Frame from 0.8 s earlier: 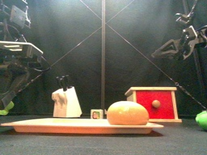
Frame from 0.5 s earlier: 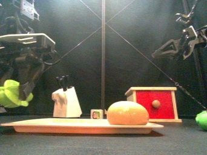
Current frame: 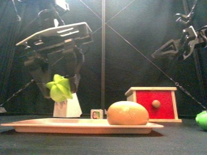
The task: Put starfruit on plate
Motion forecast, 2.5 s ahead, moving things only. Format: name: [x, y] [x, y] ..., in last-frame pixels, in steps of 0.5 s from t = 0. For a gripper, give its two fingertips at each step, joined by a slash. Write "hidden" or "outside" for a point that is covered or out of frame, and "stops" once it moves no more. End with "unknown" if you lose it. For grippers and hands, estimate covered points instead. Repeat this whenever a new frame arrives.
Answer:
green starfruit: [60, 89] [78, 103] [83, 106] [81, 110] [81, 111] [82, 111]
left gripper: [48, 98]/[73, 93] [64, 113]/[93, 109] [70, 117]/[98, 112] [67, 117]/[100, 112] [65, 117]/[101, 111] [64, 116]/[101, 111]

